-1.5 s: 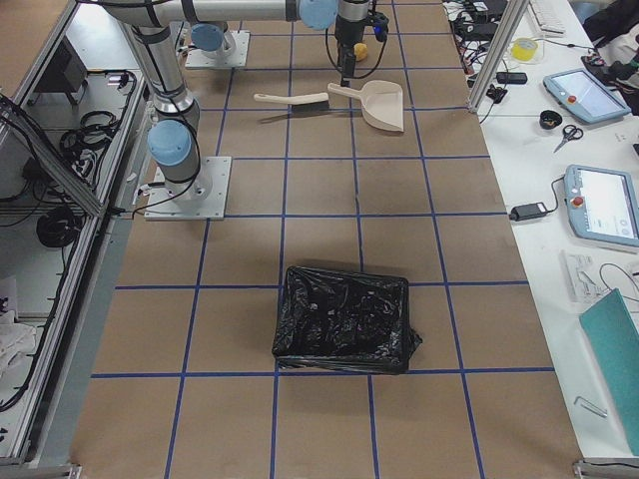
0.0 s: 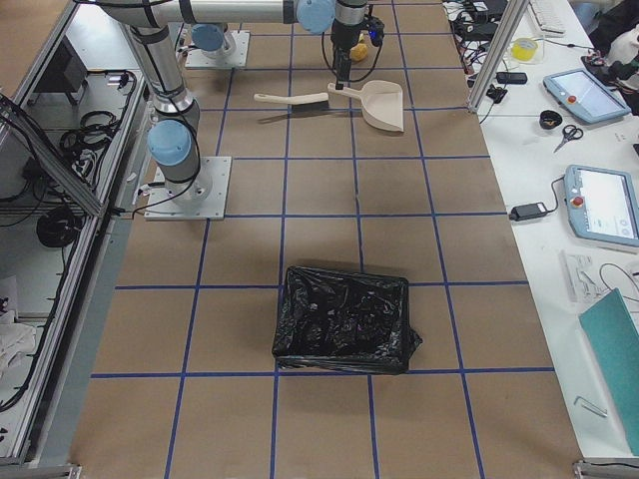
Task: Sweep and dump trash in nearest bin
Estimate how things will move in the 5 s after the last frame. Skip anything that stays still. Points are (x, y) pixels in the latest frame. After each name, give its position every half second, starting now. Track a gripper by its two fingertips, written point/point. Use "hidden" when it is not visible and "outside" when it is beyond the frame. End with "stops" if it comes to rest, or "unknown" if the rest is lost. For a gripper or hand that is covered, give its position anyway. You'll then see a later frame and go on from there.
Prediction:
beige hand brush with black bristles: (299, 101) (299, 101) (299, 101) (299, 101) (299, 101) (299, 101) (299, 101) (299, 101) (299, 101) (300, 96) (304, 88)
beige dustpan: (377, 104) (377, 104) (377, 104) (377, 104) (377, 104) (377, 104) (378, 105) (378, 106) (378, 107) (389, 90) (405, 61)
robot's left gripper: outside outside (373, 6)/(376, 19) (376, 31)/(376, 45) (371, 52)/(370, 67) (362, 72)/(359, 87) (353, 85)/(349, 99) (348, 89)/(345, 100) (346, 93)/(344, 98) (348, 89)/(346, 94) (370, 62)/(368, 67)
robot's right gripper: (336, 70)/(339, 89) (331, 66)/(334, 85) (335, 65)/(338, 85) (314, 65)/(315, 85) (292, 71)/(293, 88) (277, 86)/(279, 100) (277, 93)/(279, 107) (280, 95)/(282, 106) (277, 98)/(278, 105) (275, 99)/(276, 103) (280, 93)/(280, 97)

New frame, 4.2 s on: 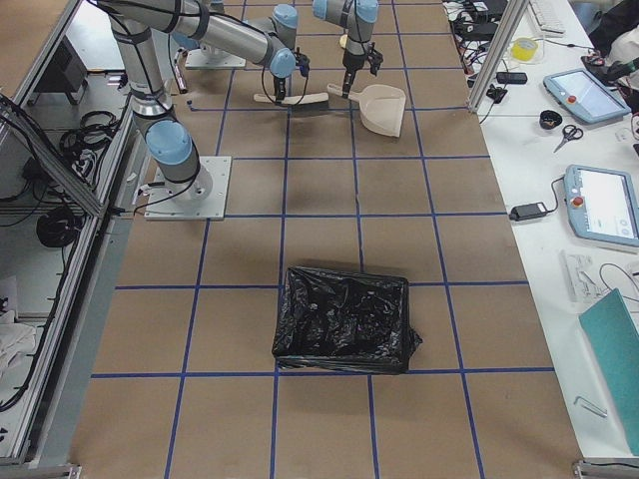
beige hand brush with black bristles: (299, 101) (302, 93) (305, 85) (324, 75) (342, 66) (351, 60) (352, 59) (353, 58) (355, 50) (357, 43) (359, 35)
beige dustpan: (378, 108) (395, 79) (410, 50) (396, 31) (383, 11) (374, 5) (368, 12) (363, 18) stops
robot's left gripper: (345, 93)/(344, 98) (355, 82)/(353, 87) (377, 42)/(374, 47) outside outside outside outside outside stops
robot's right gripper: (276, 98)/(277, 105) (277, 98)/(277, 102) (282, 87)/(283, 91) (300, 71)/(300, 75) (319, 62)/(319, 66) (337, 56)/(337, 60) (328, 51)/(327, 55) (327, 49)/(326, 53) (337, 47)/(335, 51) (335, 39)/(334, 43) (336, 28)/(335, 33)

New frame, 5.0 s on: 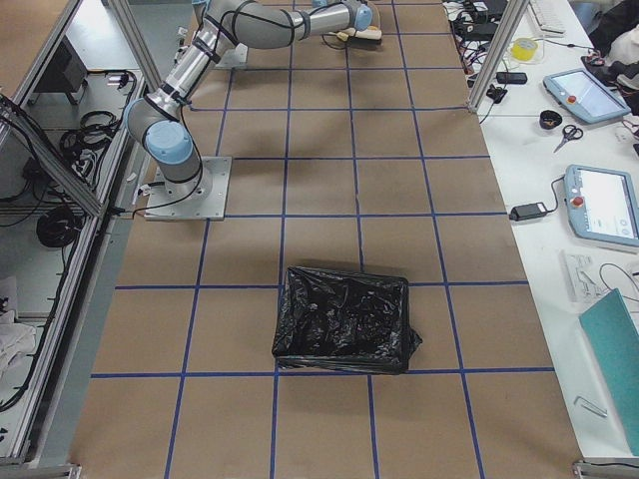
beige hand brush with black bristles: (359, 35) (359, 27) (359, 20) (359, 12) (366, 7) (373, 2) (358, 39) (341, 76) (325, 87) (312, 96) (305, 99)
pale yellow curved scrap: (342, 36) hidden hidden hidden hidden (348, 23) hidden hidden hidden hidden hidden
robot's right gripper: (337, 28)/(335, 33) (334, 21)/(333, 26) (333, 13)/(332, 18) (333, 4)/(332, 10) outside outside (344, 27)/(343, 32) (317, 72)/(316, 77) (296, 91)/(296, 96) (285, 96)/(285, 101) (279, 99)/(278, 104)

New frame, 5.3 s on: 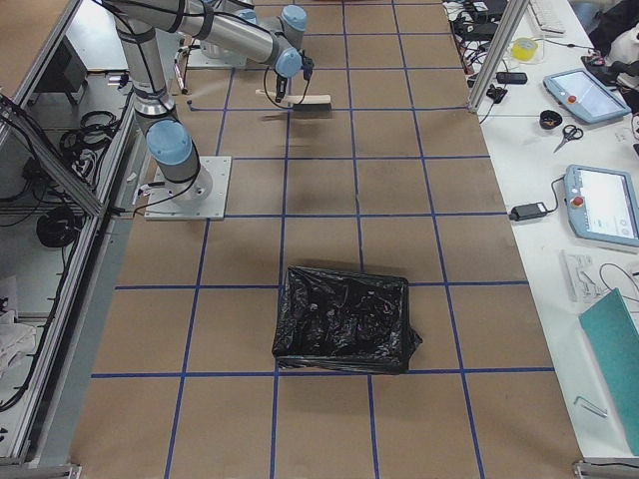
beige dustpan: hidden hidden hidden hidden hidden hidden hidden hidden (405, 48) (394, 72) (387, 87)
robot's left gripper: outside outside outside outside outside outside outside (383, 7)/(380, 12) (368, 41)/(367, 46) (357, 65)/(356, 71) (351, 80)/(350, 85)
robot's right gripper: (278, 98)/(277, 102) (279, 96)/(279, 106) (287, 82)/(286, 99) (296, 58)/(298, 74) (321, 52)/(324, 68) (344, 52)/(348, 70) (349, 53)/(353, 71) (353, 55)/(357, 73) stops

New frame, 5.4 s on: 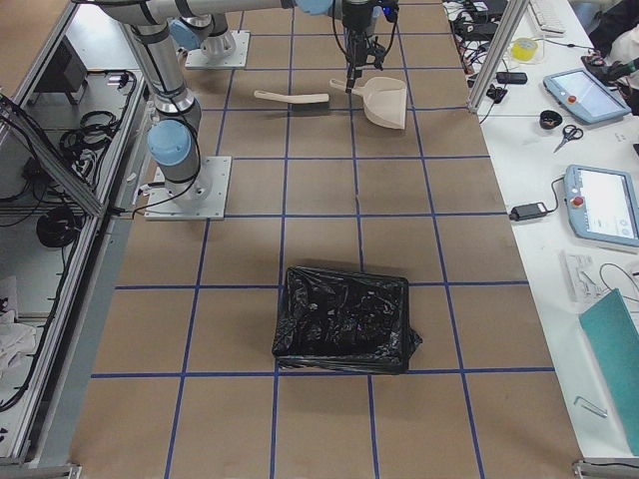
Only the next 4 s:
robot's left gripper: (348, 87)/(348, 92) (348, 89)/(347, 94) (347, 91)/(346, 97) (346, 93)/(345, 98) (351, 80)/(351, 93) (371, 36)/(373, 49) outside outside outside

